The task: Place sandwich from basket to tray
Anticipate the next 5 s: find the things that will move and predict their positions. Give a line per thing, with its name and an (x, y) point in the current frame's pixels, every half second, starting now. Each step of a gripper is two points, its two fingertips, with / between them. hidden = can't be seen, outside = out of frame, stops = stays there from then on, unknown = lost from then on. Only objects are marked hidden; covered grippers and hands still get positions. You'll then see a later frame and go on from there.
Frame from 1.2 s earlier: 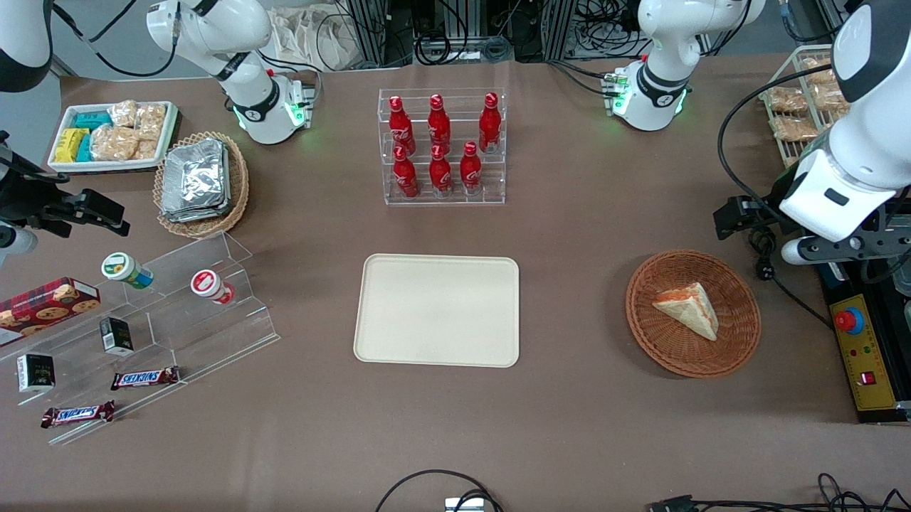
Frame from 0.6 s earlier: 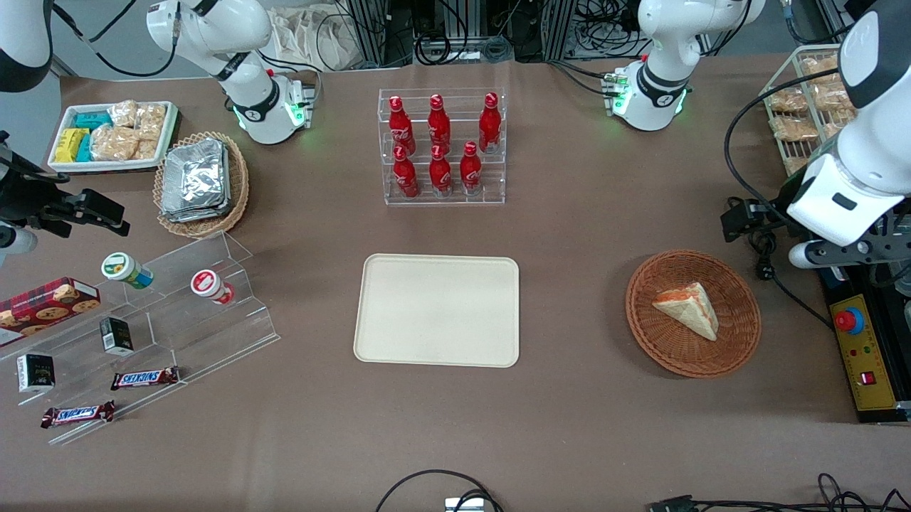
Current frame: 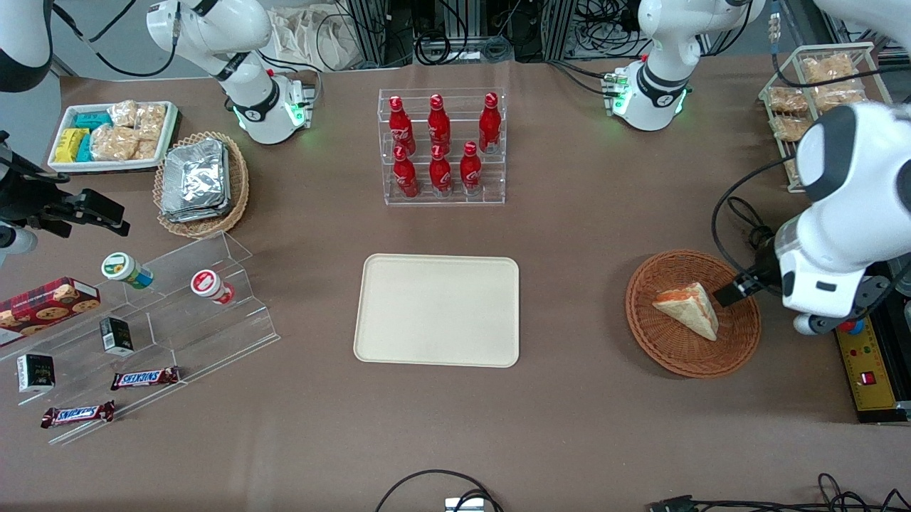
triangular sandwich: (689, 309) (689, 309) (689, 309) (689, 309) (689, 309) (705, 303) (648, 284) (570, 276) (516, 293) (502, 310) (497, 317)
gripper: (720, 297)/(760, 270) (696, 308)/(724, 279) (683, 308)/(706, 279) (676, 309)/(695, 282) (682, 303)/(688, 295) (699, 289)/(705, 285) (649, 257)/(657, 255) (558, 234)/(567, 234) (508, 263)/(515, 264) (499, 286)/(506, 286) (498, 296)/(505, 296)

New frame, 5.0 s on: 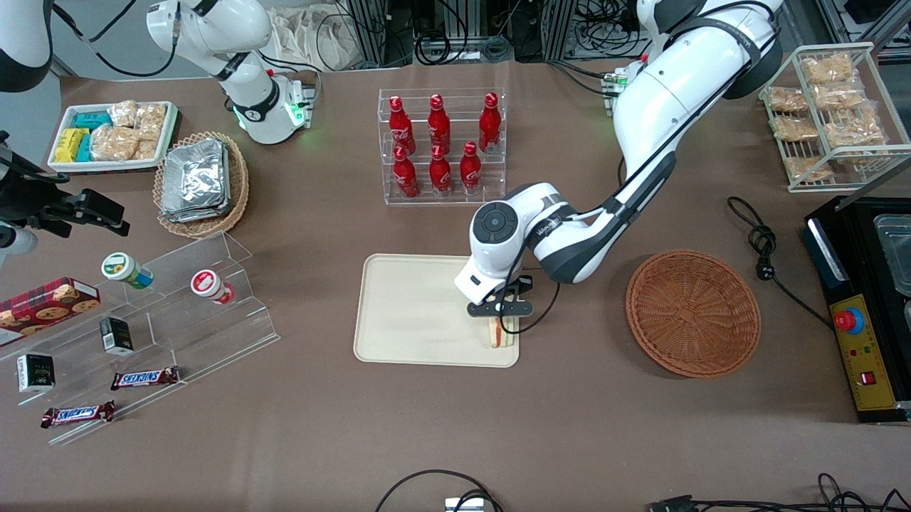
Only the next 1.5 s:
gripper: (498, 296)/(504, 296) (489, 302)/(516, 301) (496, 310)/(539, 302) (611, 280)/(665, 274)

